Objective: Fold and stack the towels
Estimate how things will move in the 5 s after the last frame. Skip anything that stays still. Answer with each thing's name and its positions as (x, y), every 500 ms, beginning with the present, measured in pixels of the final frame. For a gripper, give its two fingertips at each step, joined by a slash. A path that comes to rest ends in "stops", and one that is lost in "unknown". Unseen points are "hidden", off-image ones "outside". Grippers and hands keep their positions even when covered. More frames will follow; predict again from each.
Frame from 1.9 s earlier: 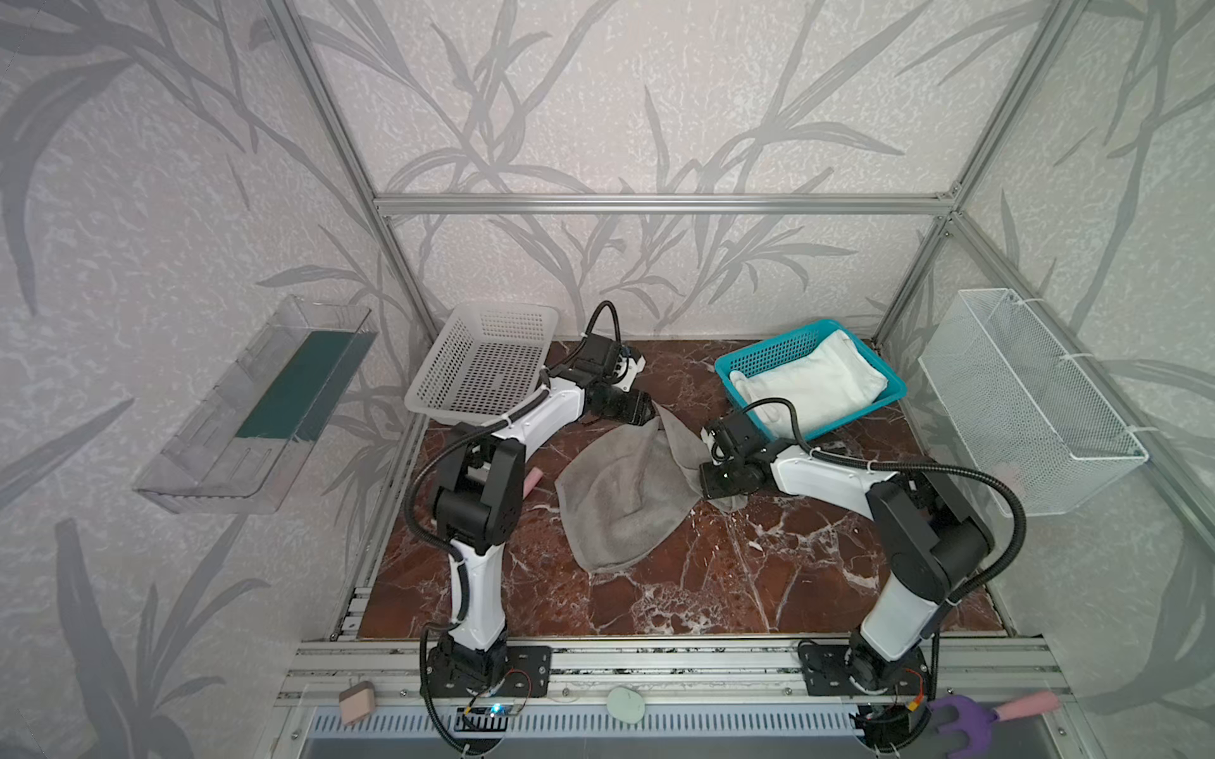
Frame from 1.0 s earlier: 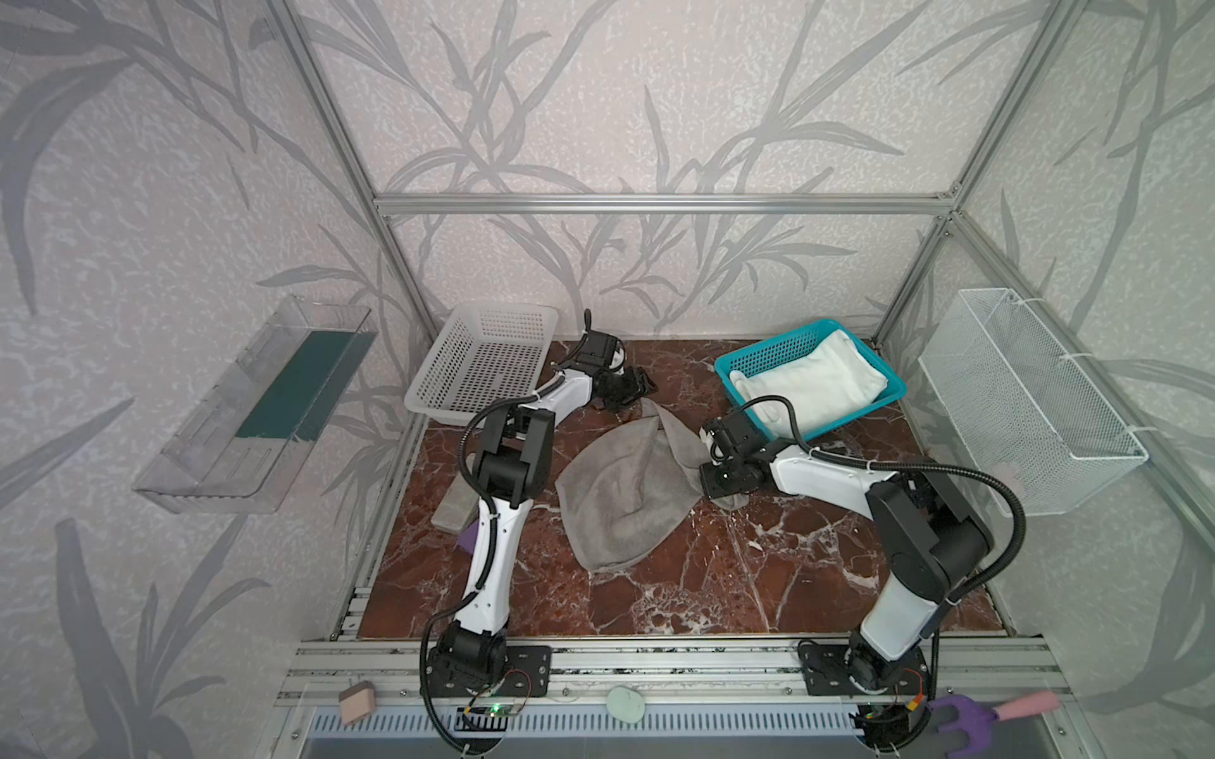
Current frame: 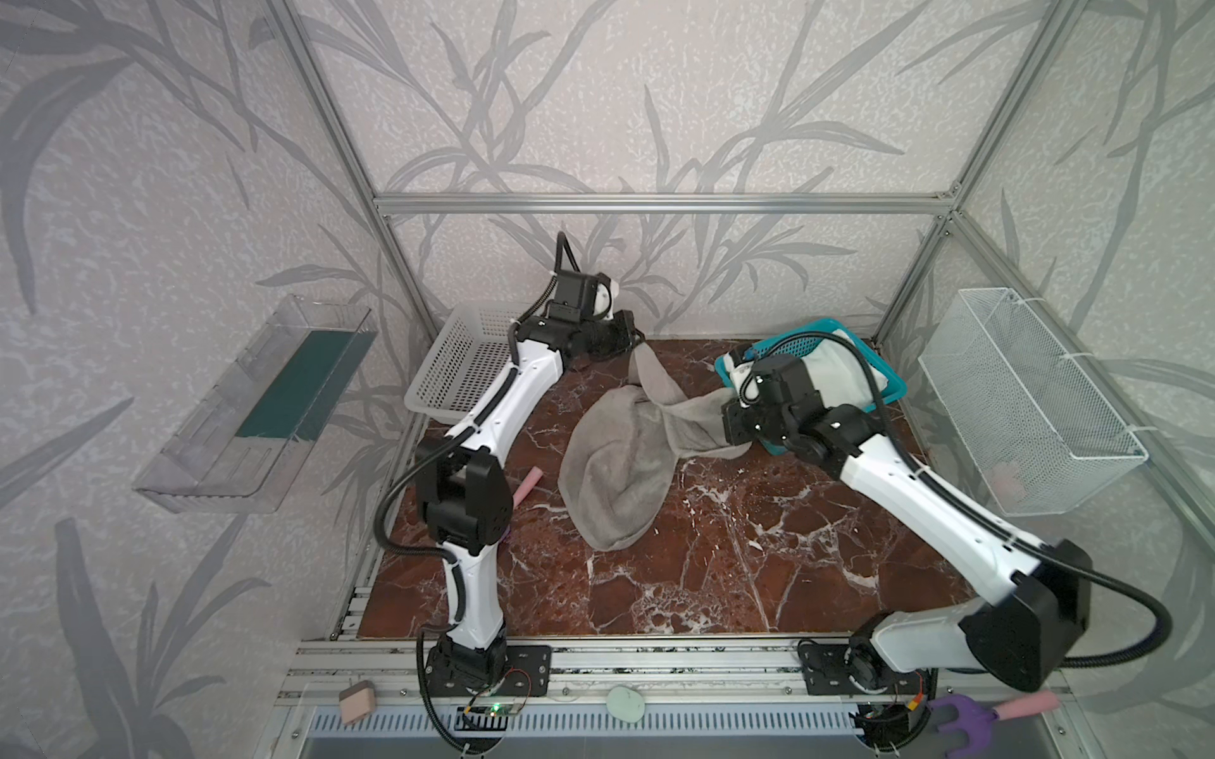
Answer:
grey towel: (634, 448) (688, 415) (721, 388) (682, 379) (694, 351) (707, 346) (683, 386) (659, 427) (640, 463) (641, 476) (642, 477)
robot's left gripper: (644, 336)/(644, 336) (597, 256)/(597, 256) (578, 210)/(578, 210) (580, 205)/(580, 205) (565, 208)/(565, 208) (548, 185)/(548, 185) (554, 177)/(554, 177) (560, 298)/(560, 298) (562, 359)/(562, 359) (575, 456)/(575, 456) (578, 448)/(578, 448)
robot's right gripper: (725, 408)/(726, 408) (799, 318)/(800, 318) (880, 226)/(882, 225) (802, 216)/(803, 215) (816, 224)/(817, 223) (888, 213)/(890, 212) (778, 198)/(780, 198) (685, 319)/(686, 318) (689, 369)/(689, 369) (700, 452)/(701, 452) (697, 426)/(698, 425)

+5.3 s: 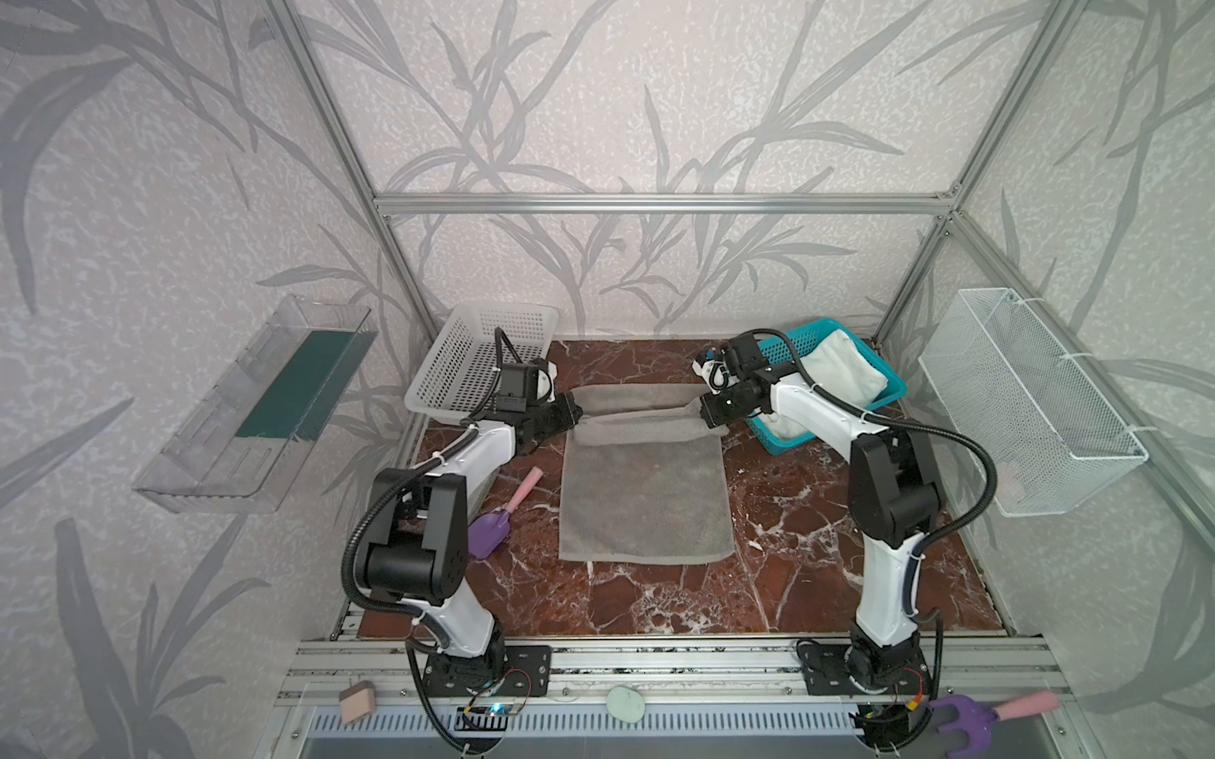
grey towel: (645, 474) (643, 477) (640, 480) (638, 482) (638, 482) (638, 484) (638, 484) (640, 483) (651, 469) (656, 446) (655, 448)
robot's left gripper: (579, 410)/(579, 410) (571, 464)/(571, 464) (566, 480)/(566, 480) (560, 492)/(560, 492) (565, 495)/(565, 495) (563, 499)/(563, 499) (564, 498)/(564, 498) (569, 504)/(569, 504) (592, 482)/(592, 482) (588, 444)/(588, 444) (580, 438)/(580, 438)
robot's right gripper: (704, 413)/(705, 413) (702, 480)/(703, 480) (707, 486)/(716, 483) (717, 481)/(733, 477) (650, 455)/(652, 454) (706, 524)/(707, 523) (718, 496)/(746, 495) (703, 519)/(714, 521) (700, 492)/(701, 493) (716, 460)/(717, 460) (724, 452)/(725, 453)

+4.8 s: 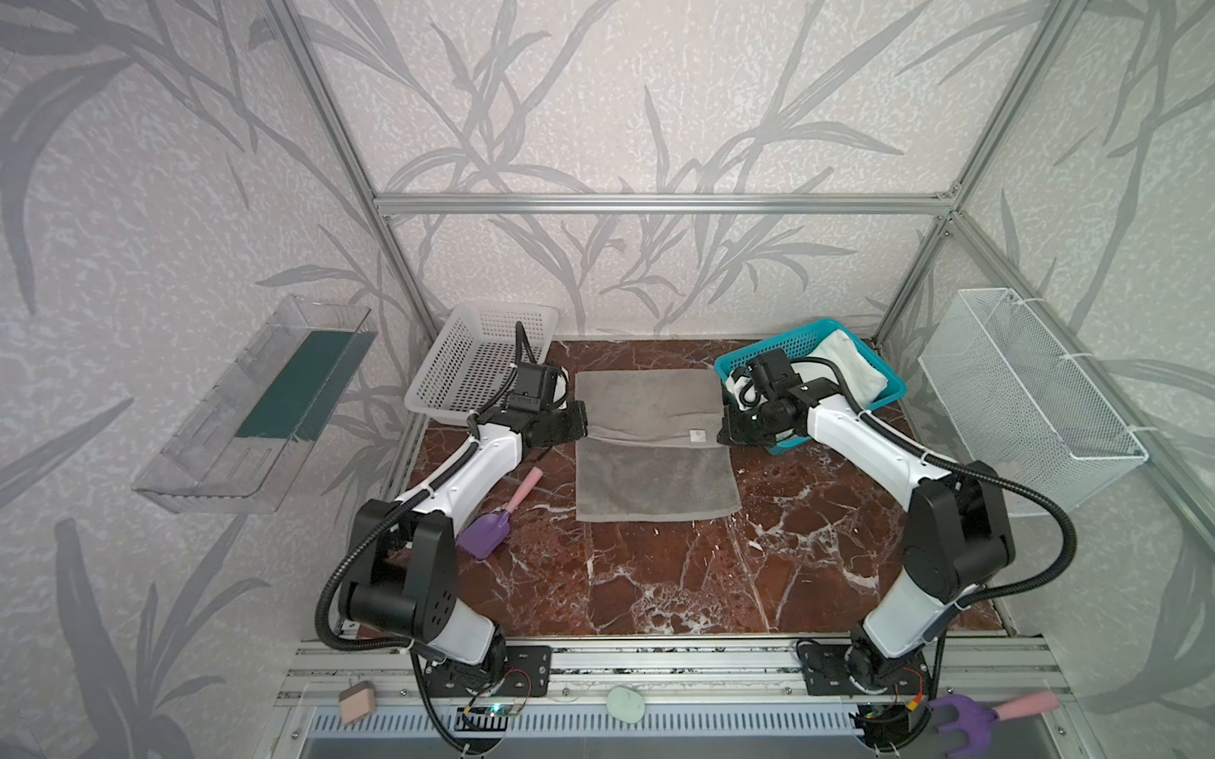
grey towel: (655, 446) (655, 453) (655, 460) (655, 474) (657, 471) (657, 479) (663, 484) (663, 484) (663, 484) (666, 484) (670, 492)
robot's left gripper: (583, 423)/(583, 423) (584, 501)/(584, 501) (583, 465)/(583, 465) (589, 521)/(589, 521) (583, 492)/(583, 492) (587, 527)/(587, 527) (567, 526)/(582, 520) (582, 547)/(595, 537) (595, 562)/(605, 551) (605, 547)/(605, 547) (609, 581)/(613, 576)
robot's right gripper: (719, 439)/(720, 439) (727, 504)/(728, 504) (733, 469)/(734, 469) (734, 526)/(735, 527) (735, 495)/(736, 495) (740, 521)/(741, 521) (752, 529)/(763, 530) (758, 530)/(762, 530) (759, 530)/(761, 530) (759, 514)/(761, 514) (774, 525)/(775, 525)

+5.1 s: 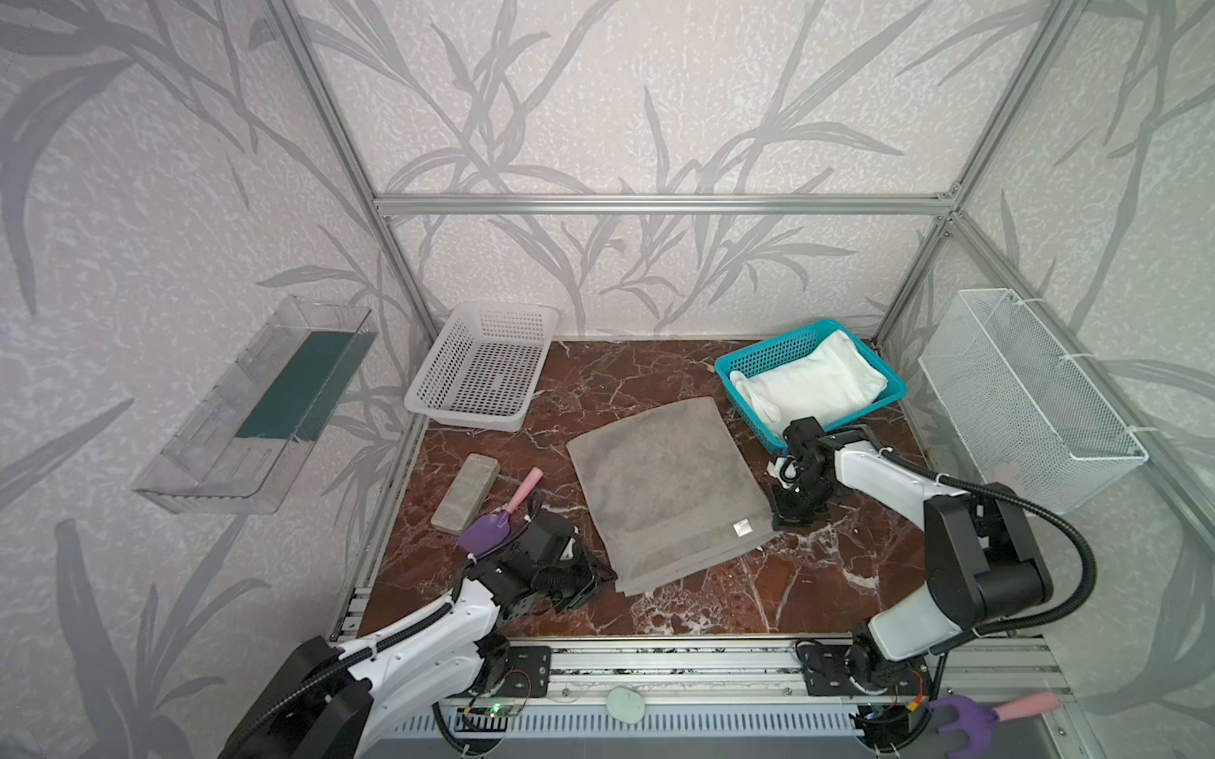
grey towel: (670, 493) (672, 495) (658, 492) (644, 495) (644, 495) (644, 495) (644, 495) (646, 499) (651, 508) stops
robot's left gripper: (607, 586)/(616, 577) (609, 555)/(621, 546) (601, 521)/(614, 513) (559, 513)/(581, 505) (544, 565)/(563, 550) (553, 564)/(566, 553) (560, 560)/(560, 560) (560, 538)/(560, 538) (566, 582)/(566, 582) (554, 566)/(567, 555) (583, 571)/(595, 567)
robot's right gripper: (775, 528)/(776, 528) (775, 534)/(783, 534) (749, 548)/(755, 548) (738, 547)/(753, 548) (726, 551)/(737, 551) (724, 552)/(735, 553) (728, 555)/(729, 555) (733, 532)/(735, 532) (748, 570)/(749, 570) (744, 552)/(765, 551) (726, 578)/(737, 575)

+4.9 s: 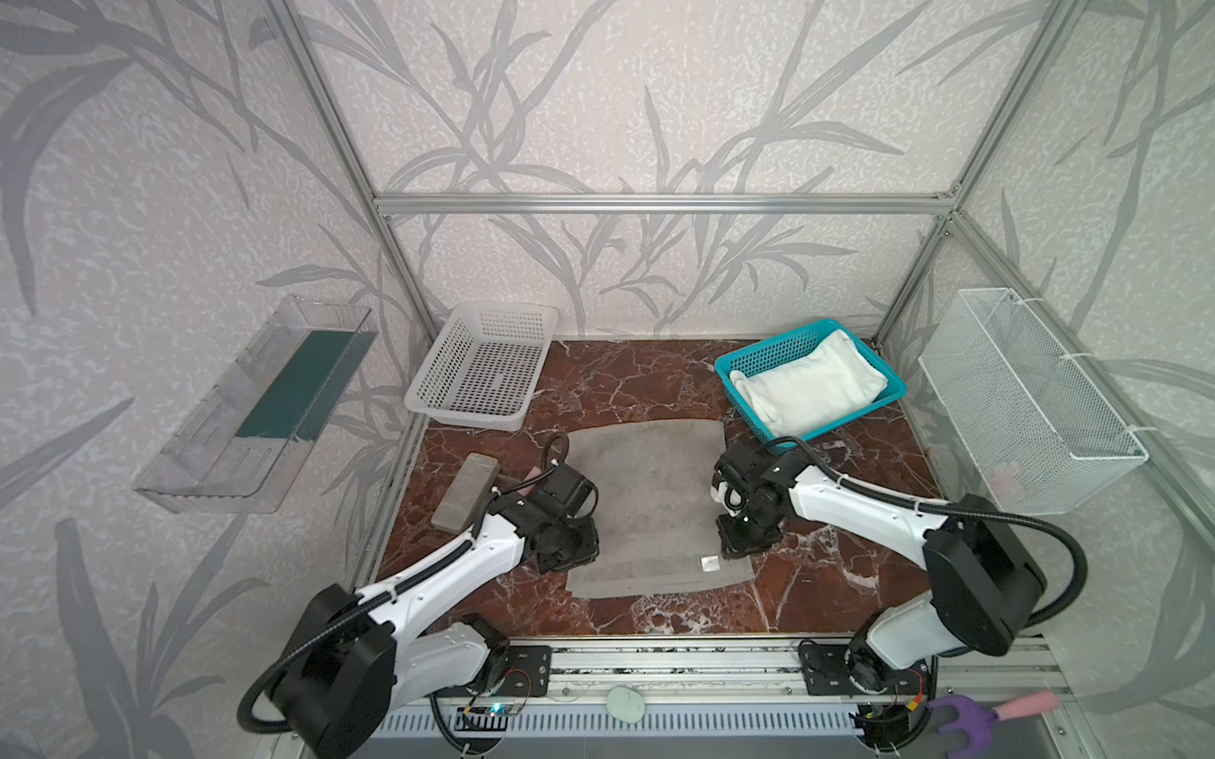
grey towel: (653, 510) (653, 510) (654, 510) (655, 510) (655, 510) (651, 505) (640, 475) (641, 483) (642, 495) (643, 507) (645, 515)
robot's left gripper: (583, 559)/(594, 555) (559, 514)/(580, 505) (576, 442)/(590, 433) (571, 441)/(590, 432) (564, 435)/(584, 423) (581, 429)/(581, 428) (581, 387)/(581, 387) (562, 423)/(562, 423) (557, 419)/(557, 419) (560, 492)/(560, 492) (552, 494)/(552, 494)
robot's right gripper: (724, 557)/(736, 555) (695, 486)/(712, 482) (701, 442)/(716, 441) (717, 437)/(733, 437) (711, 433)/(727, 434) (712, 432)/(713, 432) (712, 402)/(713, 402) (716, 426)/(717, 426) (716, 428)/(717, 428) (719, 496)/(721, 496) (727, 486)/(729, 486)

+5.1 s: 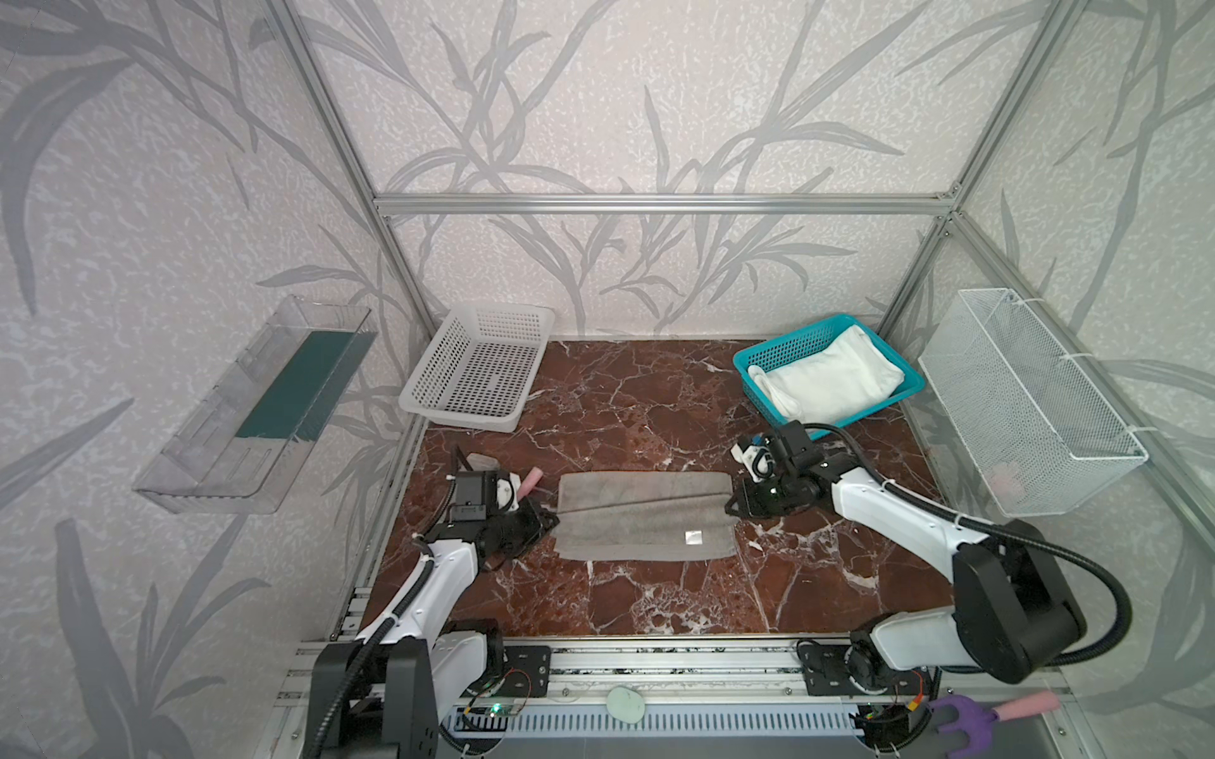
grey towel: (645, 516) (645, 522) (645, 520) (645, 520) (647, 524) (647, 524) (625, 522) (676, 474) (744, 414) (700, 417) (655, 419)
teal basket: (828, 378) (828, 378) (828, 378) (828, 378) (828, 378) (828, 378) (828, 378) (828, 378) (828, 378) (791, 396) (754, 414)
white towel: (830, 379) (830, 379) (830, 379) (830, 379) (830, 379) (830, 379) (830, 379) (830, 379) (830, 379) (794, 399) (757, 419)
robot's left gripper: (556, 521)/(556, 521) (544, 523)/(553, 512) (577, 499)/(585, 495) (597, 529)/(607, 528) (567, 555)/(586, 551) (555, 562)/(568, 556) (596, 522)/(610, 517) (584, 510)/(598, 506) (582, 515)/(596, 511) (573, 506)/(588, 501) (574, 502)/(589, 497)
robot's right gripper: (729, 510)/(730, 510) (728, 523)/(746, 524) (701, 485)/(720, 484) (688, 529)/(701, 526) (714, 552)/(737, 548) (715, 525)/(742, 531) (689, 512)/(700, 516) (739, 421)/(740, 421) (796, 412)/(797, 411) (723, 444)/(725, 444) (703, 383)/(705, 383)

